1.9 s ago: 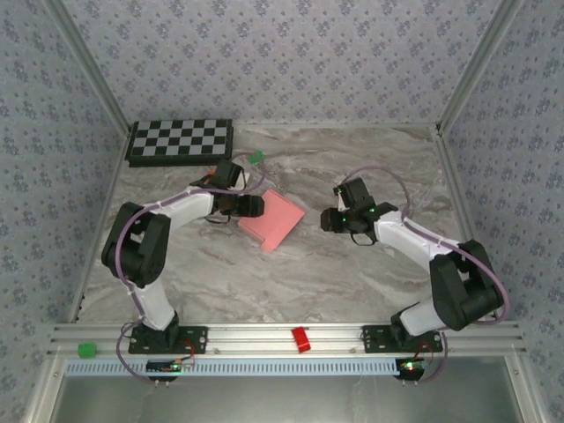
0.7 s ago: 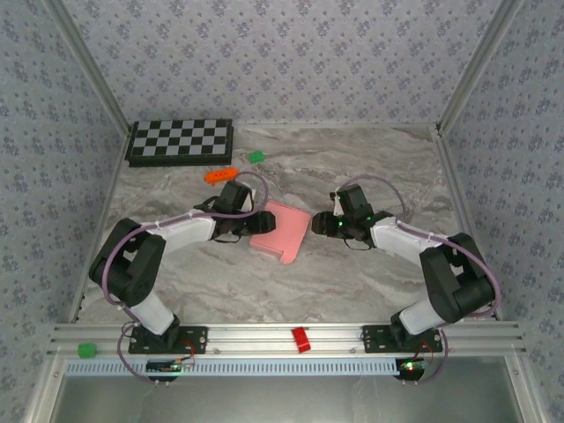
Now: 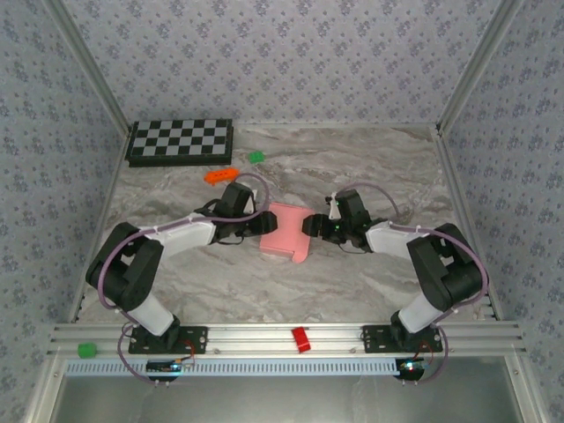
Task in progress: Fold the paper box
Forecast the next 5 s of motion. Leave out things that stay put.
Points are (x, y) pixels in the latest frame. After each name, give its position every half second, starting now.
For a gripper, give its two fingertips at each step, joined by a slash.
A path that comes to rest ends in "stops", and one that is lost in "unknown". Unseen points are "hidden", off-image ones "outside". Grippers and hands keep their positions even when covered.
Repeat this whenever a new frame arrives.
pink paper box: (287, 232) (287, 232) (285, 232) (286, 226) (287, 220) (288, 216) (287, 215) (287, 214) stops
robot's left gripper: (261, 226)/(274, 223) (260, 224)/(272, 222) (263, 226)/(273, 224) (268, 223)/(277, 220) (271, 218)/(281, 214) (270, 218)/(281, 213) (265, 221)/(275, 215) (263, 211)/(273, 206) (268, 203)/(276, 200) (274, 198)/(282, 195) (259, 191)/(271, 188)
robot's right gripper: (304, 227)/(318, 232) (298, 226)/(310, 232) (293, 228)/(302, 232) (291, 223)/(301, 226) (291, 215)/(301, 218) (287, 205)/(297, 207) (279, 201)/(290, 203) (298, 192)/(311, 194) (307, 222)/(313, 222) (293, 226)/(299, 226) (293, 223)/(300, 224)

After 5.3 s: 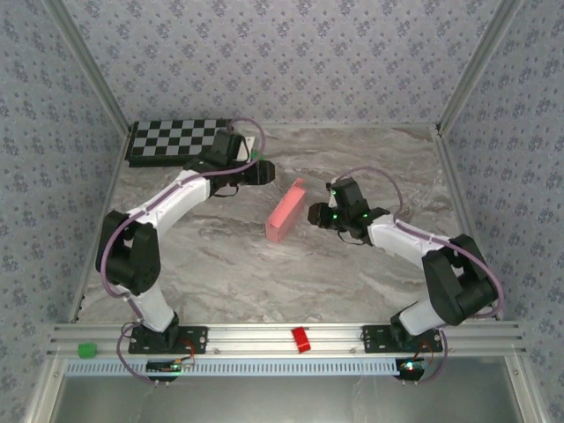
robot's left gripper: (254, 174)/(272, 173) (274, 184)/(296, 195) (278, 197)/(295, 210) (280, 200)/(291, 212) (282, 203)/(290, 216) (279, 204)/(283, 215) (286, 208)/(286, 222) (287, 205)/(287, 225) (285, 194)/(288, 218) (245, 173)/(263, 190) (240, 191)/(257, 196)
robot's right gripper: (311, 214)/(320, 216) (324, 220)/(333, 222) (330, 221)/(340, 223) (332, 222)/(341, 224) (332, 223)/(342, 225) (333, 223)/(342, 226) (334, 226)/(344, 229) (336, 228)/(346, 231) (336, 225)/(347, 228) (333, 214)/(345, 216) (324, 213)/(335, 214)

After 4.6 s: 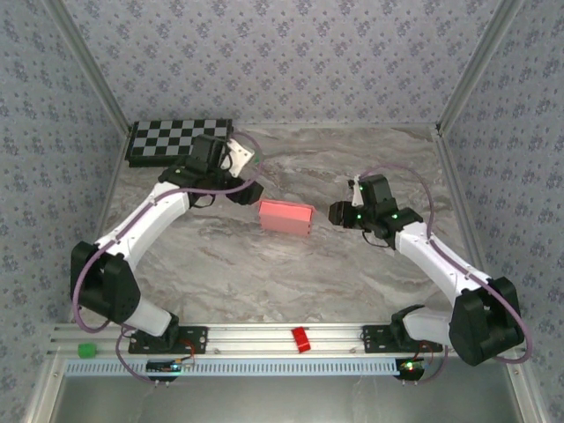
robot's left gripper: (238, 176)/(258, 189) (243, 193)/(259, 198) (250, 201)/(261, 204) (252, 204)/(261, 206) (254, 205)/(261, 207) (255, 207)/(261, 208) stops
robot's right gripper: (332, 213)/(344, 214) (321, 212)/(332, 212) (314, 213)/(325, 213) (314, 215)/(323, 216) (313, 213)/(318, 213) (312, 211)/(317, 212) (313, 212)/(320, 213) (315, 213)/(319, 214) (314, 213)/(317, 213) stops

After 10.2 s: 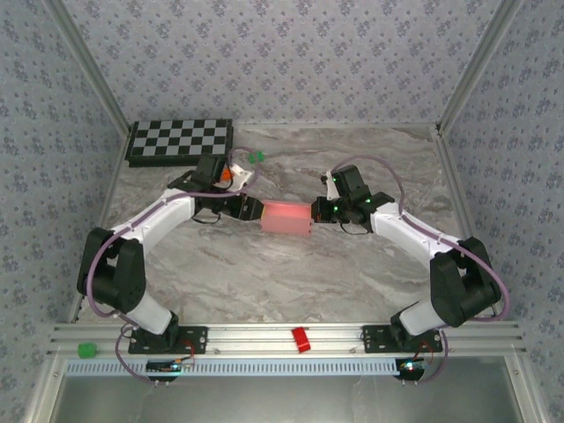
robot's left gripper: (254, 209)/(263, 212) (256, 200)/(266, 201) (257, 203)/(266, 203) (257, 203)/(266, 203) (256, 205)/(265, 205) (255, 213)/(264, 212) (255, 213)/(265, 212) (258, 204)/(267, 202) (257, 210)/(265, 208) (252, 210)/(264, 208) (263, 184)/(281, 197)
robot's right gripper: (313, 212)/(314, 213) (313, 213)/(313, 213) (309, 214)/(316, 215) (309, 207)/(319, 208) (309, 206)/(318, 208) (309, 216)/(318, 217) (309, 216)/(318, 218) (308, 216)/(317, 217) (309, 212)/(318, 212) (310, 204)/(320, 203) (314, 196)/(327, 196)

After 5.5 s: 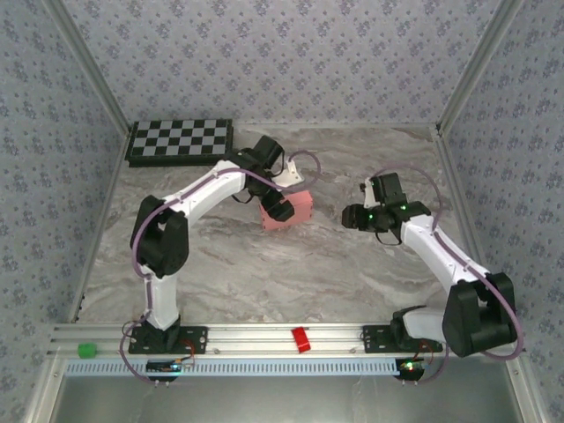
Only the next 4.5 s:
pink paper box: (286, 211) (283, 209) (279, 208) (274, 199) hidden (288, 193) (290, 197) (289, 199) (289, 202) (290, 206)
robot's left gripper: (275, 196)/(288, 214) (277, 201)/(286, 216) (278, 202)/(285, 212) (267, 191)/(274, 202) (276, 179)/(282, 191) (282, 186)/(286, 198) (286, 194)/(290, 207) (286, 191)/(293, 213) (287, 192)/(299, 220) (240, 175)/(267, 193)
robot's right gripper: (346, 219)/(360, 220) (352, 221)/(367, 224) stops

